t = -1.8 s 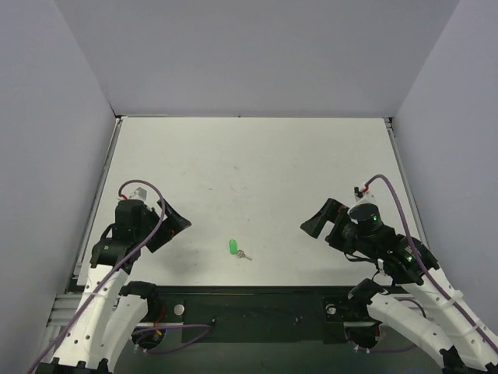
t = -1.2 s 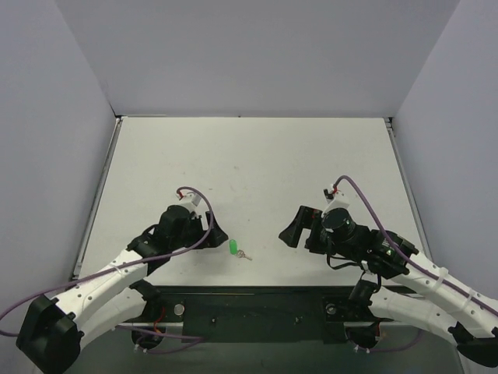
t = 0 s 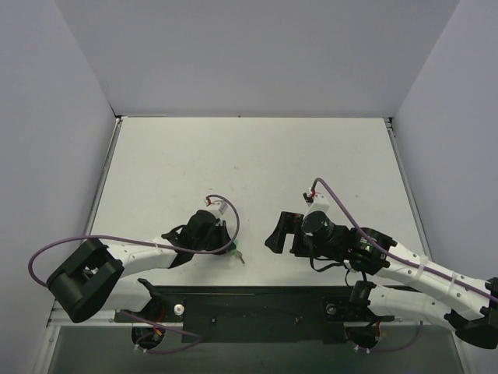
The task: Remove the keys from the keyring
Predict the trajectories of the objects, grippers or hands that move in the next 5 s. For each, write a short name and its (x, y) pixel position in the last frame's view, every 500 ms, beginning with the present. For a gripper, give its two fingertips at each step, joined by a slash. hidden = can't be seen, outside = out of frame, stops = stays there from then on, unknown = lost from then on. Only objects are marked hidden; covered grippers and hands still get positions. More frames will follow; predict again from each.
keyring with green tag and metal key: (237, 251) (235, 236) (233, 229) (229, 223) (226, 216) (221, 211) (218, 207) (213, 204) (210, 203) (208, 203) (206, 202)
robot's left gripper: (234, 245)/(234, 245) (232, 231)/(232, 231) (231, 218)/(231, 218) (228, 216)/(228, 216) (227, 212)/(227, 212) (222, 204)/(222, 204) (216, 194)/(216, 194) (209, 192)/(209, 192) (205, 192)/(205, 192) (201, 190)/(201, 190) (201, 189)/(201, 189)
robot's right gripper: (267, 243)/(293, 245) (259, 240)/(284, 242) (238, 227)/(252, 227) (237, 227)/(237, 218) (232, 222)/(231, 210) (221, 226)/(216, 215) (219, 226)/(213, 216) (218, 216)/(214, 210) (212, 207)/(210, 204) stops

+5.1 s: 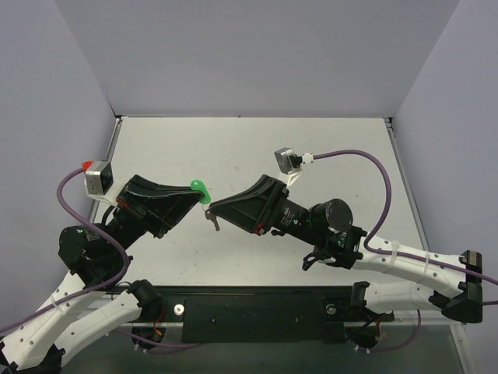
keyring with green tag and metal key: (205, 202) (205, 202) (208, 218) (249, 232) (257, 251) (256, 259) (256, 262) (261, 264) (263, 262) (262, 258) (260, 247)
robot's left gripper: (201, 189)/(201, 189) (202, 189)/(202, 189) (199, 186)/(197, 195) (172, 194)/(176, 212) (214, 215)/(217, 225) (229, 231)/(230, 241) (248, 244)/(248, 251) (253, 246)/(253, 252) (255, 248)/(256, 254) (255, 249)/(255, 249) (253, 236)/(253, 236)
robot's right gripper: (210, 206)/(210, 204) (210, 206)/(209, 204) (209, 207)/(209, 206) (246, 222)/(247, 221) (254, 250)/(255, 248) (254, 257)/(255, 255) (253, 257)/(254, 255) (255, 256)/(256, 254) (258, 256)/(258, 254) (257, 251)/(257, 249) (254, 238)/(255, 236)

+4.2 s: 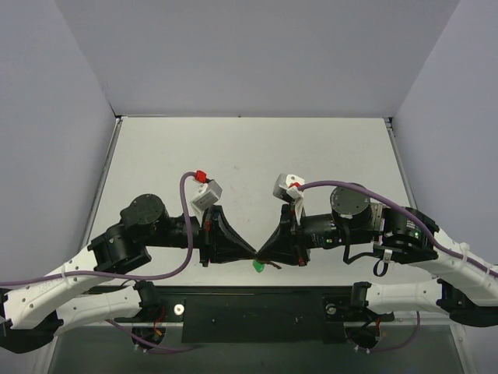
keyring with green tag and metal key: (263, 264) (261, 254) (259, 243) (260, 233) (277, 230) (244, 256) (246, 275) (248, 274) (250, 273) (252, 271) (251, 265)
robot's left gripper: (256, 253)/(256, 253) (254, 242)/(254, 242) (247, 225)/(251, 236) (219, 214)/(229, 219) (212, 227)/(222, 234) (219, 229)/(227, 241) (228, 232)/(232, 243) (242, 237)/(245, 245) (240, 249)/(241, 258) (245, 252)/(246, 260) (244, 257)/(245, 261)
robot's right gripper: (257, 256)/(258, 254) (256, 244)/(257, 241) (253, 231)/(254, 230) (258, 223)/(260, 222) (276, 221)/(278, 220) (242, 247)/(243, 245) (241, 267)/(242, 265) (248, 268)/(249, 266) (245, 265)/(246, 263) stops

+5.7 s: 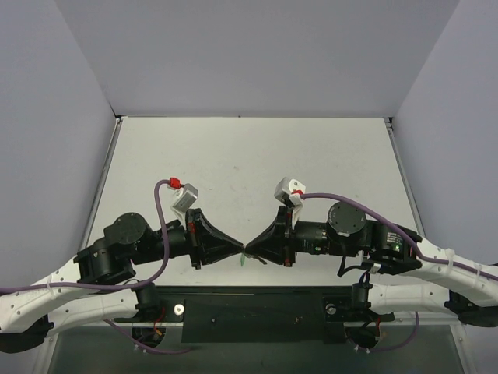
keyring with green tag and metal key: (250, 257) (251, 244) (251, 238) (253, 234) (256, 226) (250, 211) (242, 202) (242, 199) (242, 196) stops
robot's left gripper: (244, 246)/(244, 246) (246, 233)/(246, 233) (247, 223)/(248, 225) (226, 206)/(241, 220) (234, 217)/(243, 239) (215, 179)/(230, 197) (226, 174)/(230, 184) (228, 179)/(229, 189) (230, 181)/(231, 189) (235, 186)/(236, 191) (234, 182)/(235, 189)
robot's right gripper: (245, 249)/(245, 246) (245, 235)/(246, 233) (248, 226)/(249, 225) (259, 224)/(260, 223) (257, 222)/(258, 220) (245, 205)/(245, 204) (238, 197)/(239, 196) (237, 192)/(237, 191) (237, 188)/(237, 187) stops

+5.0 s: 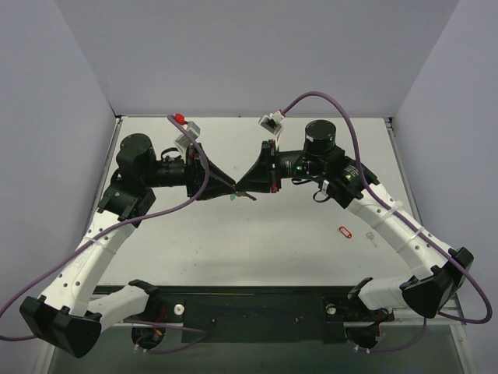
keyring with green tag and metal key: (240, 196) (239, 196) (240, 192) (239, 181) (237, 168) (238, 182) (239, 201) (238, 201) (237, 200) stops
robot's left gripper: (234, 182)/(235, 188) (234, 183)/(235, 186) (235, 183)/(235, 183) (235, 167)/(235, 167) (234, 154)/(234, 154) (216, 155)/(232, 166) (224, 173)/(229, 186) (228, 185)/(230, 195) (229, 184)/(230, 193) (226, 178)/(229, 188) (222, 173)/(227, 186)
robot's right gripper: (235, 187)/(236, 186) (236, 187)/(236, 186) (236, 186)/(237, 185) (235, 169)/(236, 169) (235, 156)/(236, 156) (235, 171)/(235, 170) (235, 192)/(235, 191) (233, 190)/(233, 189) stops

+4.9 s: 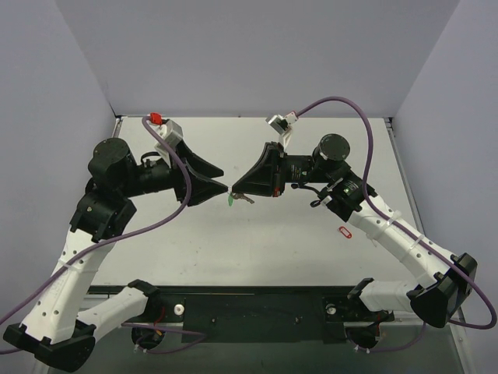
keyring with green tag and metal key: (237, 198) (237, 196) (236, 194) (235, 194) (232, 190) (228, 184) (228, 184) (227, 191) (227, 198) stops
robot's left gripper: (222, 172)/(227, 186) (226, 179)/(228, 187) (227, 177)/(228, 184) (230, 182)/(230, 182) (227, 178)/(227, 178) (225, 170)/(225, 170) (224, 169)/(224, 169) (224, 174)/(224, 174) (226, 189)/(226, 189) (227, 194)/(227, 195) (221, 186)/(226, 200)
robot's right gripper: (233, 187)/(233, 186) (233, 185)/(232, 184) (232, 184)/(232, 183) (232, 184)/(232, 183) (228, 183)/(227, 180) (226, 180)/(226, 177) (226, 176)/(226, 174) (227, 181)/(227, 180) (229, 196)/(230, 195) (230, 202)/(230, 201) (229, 201)/(230, 200)

